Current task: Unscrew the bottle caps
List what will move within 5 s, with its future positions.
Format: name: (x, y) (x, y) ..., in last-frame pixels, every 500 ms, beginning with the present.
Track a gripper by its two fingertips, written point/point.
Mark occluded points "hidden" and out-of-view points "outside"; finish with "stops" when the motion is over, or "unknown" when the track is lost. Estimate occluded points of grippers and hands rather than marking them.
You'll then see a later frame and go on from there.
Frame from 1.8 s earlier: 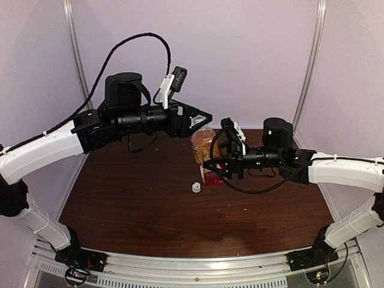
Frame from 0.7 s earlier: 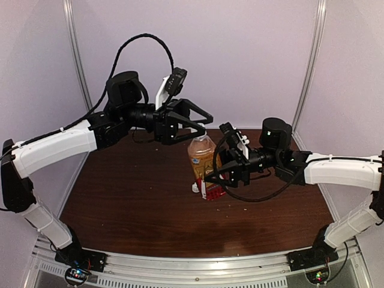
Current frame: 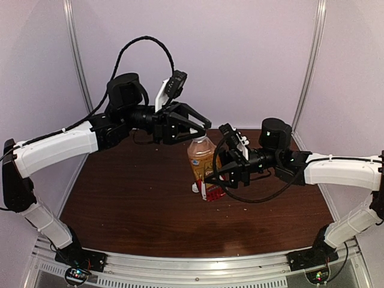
orange-labelled tea bottle: (206, 167) (205, 166) (206, 157) (205, 153) (206, 156) (207, 162) (206, 165) (206, 166) (206, 165) (205, 154) (207, 152)
white bottle cap: (197, 130) (196, 129) (197, 122) (198, 118) (198, 123) (198, 127) (198, 128) (197, 130) (197, 129) (197, 120) (199, 118)
robot's left gripper: (210, 125)/(204, 132) (208, 125)/(205, 130) (202, 115)/(208, 117) (202, 115)/(212, 119) (192, 106)/(203, 112) (201, 113)/(196, 125) (204, 120)/(197, 129) (204, 123)/(199, 131) (203, 126)/(200, 131) (199, 117)/(204, 119) (200, 115)/(206, 116)
robot's right gripper: (205, 180)/(200, 169) (203, 178)/(200, 167) (203, 162)/(207, 153) (203, 161)/(206, 151) (203, 169)/(204, 158) (205, 177)/(201, 165) (205, 178)/(201, 167) (205, 178)/(201, 167) (204, 178)/(201, 167) (203, 164)/(206, 154) (204, 162)/(208, 153)

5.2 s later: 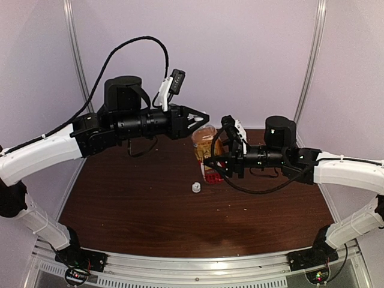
orange-labelled tea bottle: (208, 151) (208, 153) (209, 158) (209, 164) (209, 166) (208, 167) (209, 164) (210, 160) stops
white bottle cap: (200, 117) (201, 118) (201, 123) (201, 126) (202, 126) (201, 123) (181, 122) hidden hidden hidden hidden
robot's left gripper: (201, 116)/(208, 118) (199, 116)/(211, 121) (191, 101)/(194, 112) (208, 118)/(199, 133) (208, 122)/(202, 131) (208, 120)/(205, 126) (185, 103)/(189, 106) (161, 155)/(167, 158) (151, 183)/(158, 186) (151, 188)/(157, 190) (151, 190)/(158, 193)
robot's right gripper: (204, 162)/(208, 152) (205, 163)/(207, 152) (206, 172)/(205, 161) (207, 178)/(202, 166) (207, 178)/(202, 167) (207, 179)/(202, 168) (206, 179)/(203, 167) (208, 171)/(207, 160) stops

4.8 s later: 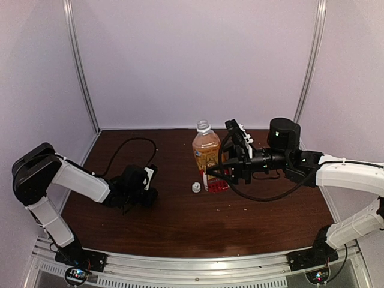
orange-labelled tea bottle: (210, 158) (210, 158) (210, 159) (208, 161) (205, 162) (203, 165) (201, 168) (201, 167) (201, 167) (195, 164) (168, 164)
robot's left gripper: (150, 191)/(157, 193) (149, 189)/(161, 194) (141, 165)/(160, 172) (150, 145)/(162, 156) (161, 133)/(166, 144) (179, 123)/(182, 136) (196, 132)/(200, 142) (197, 135)/(199, 144) (198, 137)/(199, 142) (192, 133)/(194, 138) (166, 135)/(171, 140)
robot's right gripper: (207, 171)/(207, 160) (207, 171)/(207, 160) (207, 172)/(208, 161) (205, 174)/(205, 164) (203, 175)/(203, 165) (200, 178)/(200, 168) (198, 182)/(197, 172) (198, 181)/(197, 170) (198, 181)/(197, 171) (197, 184)/(200, 164) (201, 174)/(210, 156)

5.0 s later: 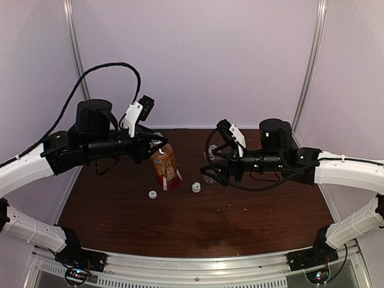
orange-labelled tea bottle: (165, 164) (149, 167) (149, 164) (152, 162) stops
robot's left gripper: (160, 136)/(166, 141) (142, 146)/(149, 149) (144, 144)/(151, 146) (149, 143)/(156, 144) (148, 142)/(154, 144) (150, 143)/(156, 144) (142, 145)/(161, 150) (135, 136)/(157, 138) (121, 132)/(143, 132) (107, 125)/(130, 127) (103, 124)/(126, 126)
robot's right gripper: (201, 170)/(213, 153) (215, 153)/(236, 145) (228, 143)/(250, 138) (228, 149)/(250, 143) (226, 151)/(249, 145) (225, 152)/(248, 146) (225, 154)/(247, 147) (225, 156)/(247, 150) (240, 145)/(261, 143) (253, 134)/(275, 133) (260, 125)/(280, 128)

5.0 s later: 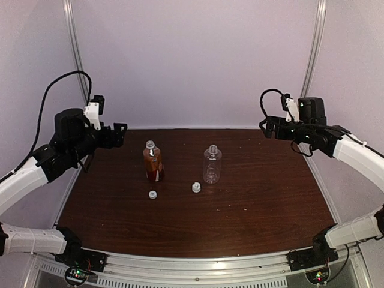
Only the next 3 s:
robot's right gripper: (260, 125)/(280, 128) (262, 124)/(282, 124) (270, 124)/(291, 122) stops

